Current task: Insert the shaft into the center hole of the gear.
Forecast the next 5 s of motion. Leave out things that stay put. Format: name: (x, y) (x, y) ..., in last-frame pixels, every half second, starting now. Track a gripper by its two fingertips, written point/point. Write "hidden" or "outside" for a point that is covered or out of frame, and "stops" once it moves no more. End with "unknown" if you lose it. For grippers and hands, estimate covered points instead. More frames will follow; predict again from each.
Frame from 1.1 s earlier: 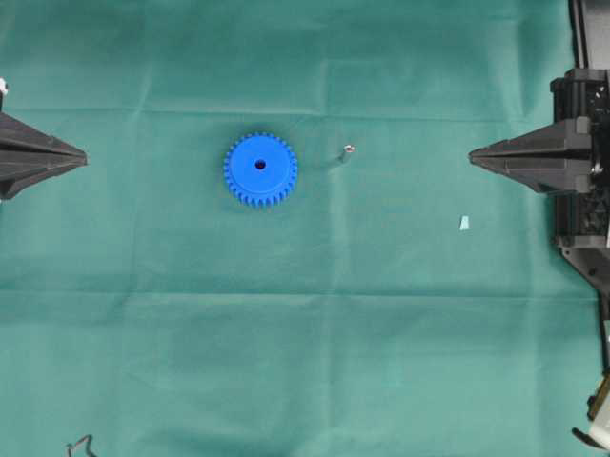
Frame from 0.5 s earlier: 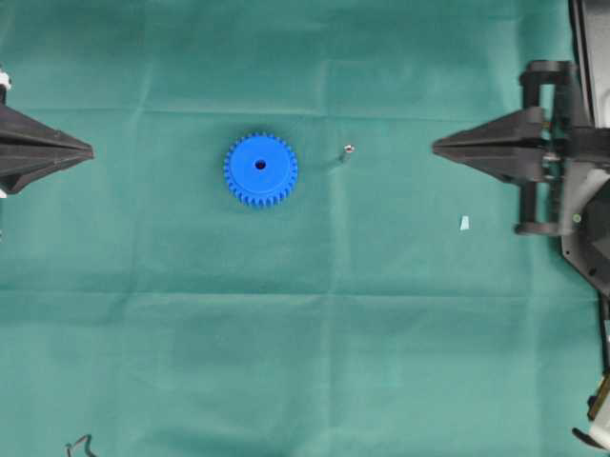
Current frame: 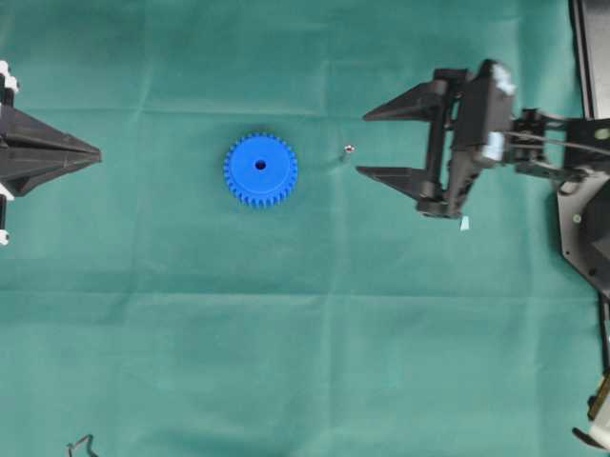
small metal shaft: (347, 153) (347, 153) (347, 153) (347, 149) (335, 145) (309, 146) (285, 152) (261, 157) (261, 156) stops
robot's right gripper: (357, 169)/(367, 112) (341, 168)/(356, 122) (340, 159)/(350, 131) (343, 156)/(345, 147) (347, 144)/(349, 134) (286, 154)/(289, 143) (259, 157)/(261, 147) (257, 160)/(260, 150) (252, 156)/(254, 146) (248, 157)/(250, 147) (256, 154)/(258, 144)

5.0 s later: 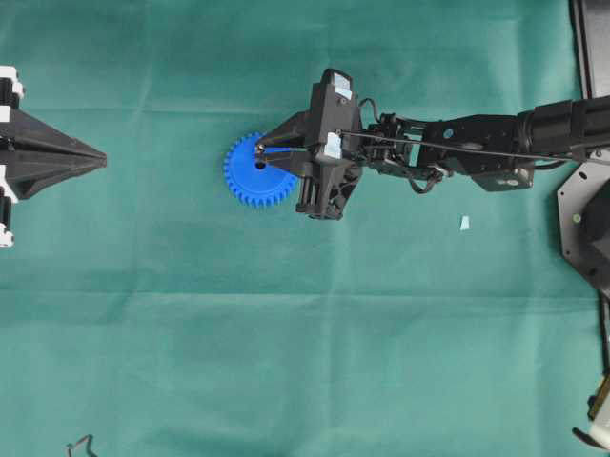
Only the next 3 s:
robot's right gripper: (256, 154)/(258, 144) (258, 155)/(261, 145) (255, 157)/(258, 147) (256, 158)/(259, 148) (258, 160)/(261, 150) (258, 163)/(260, 154) (258, 168)/(261, 155)

